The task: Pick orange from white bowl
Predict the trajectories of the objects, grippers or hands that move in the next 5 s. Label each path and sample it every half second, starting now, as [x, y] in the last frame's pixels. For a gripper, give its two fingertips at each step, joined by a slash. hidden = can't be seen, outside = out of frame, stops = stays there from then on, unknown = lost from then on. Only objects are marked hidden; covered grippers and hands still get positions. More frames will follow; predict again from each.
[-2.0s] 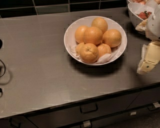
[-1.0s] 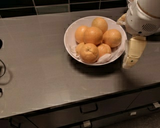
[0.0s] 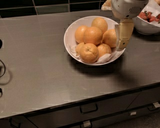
robot gripper: [102, 9]/[119, 50] [96, 11]/[119, 50] [89, 14]/[119, 50] [84, 15]/[120, 50] [80, 16]/[119, 49] [77, 18]/[118, 50] [76, 27]/[117, 56] [73, 35]/[114, 63] [72, 42]/[110, 67] [71, 50]/[103, 69] [71, 53]/[100, 70]

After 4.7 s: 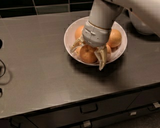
robot gripper: [71, 52]/[100, 70] [70, 53]/[100, 70] [71, 49]/[102, 66] [71, 41]/[106, 60] [71, 41]/[104, 57] [71, 43]/[102, 58] [73, 45]/[101, 59] [76, 47]/[100, 59] [78, 47]/[102, 59] [77, 48]/[99, 60] [77, 50]/[98, 61]

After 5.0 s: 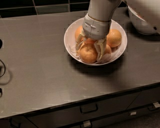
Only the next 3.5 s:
robot gripper: [77, 50]/[98, 61] [77, 52]/[97, 62] [76, 54]/[97, 64] [76, 54]/[97, 64] [76, 54]/[97, 64] [77, 55]/[96, 64] [77, 55]/[96, 64] [79, 50]/[99, 61]

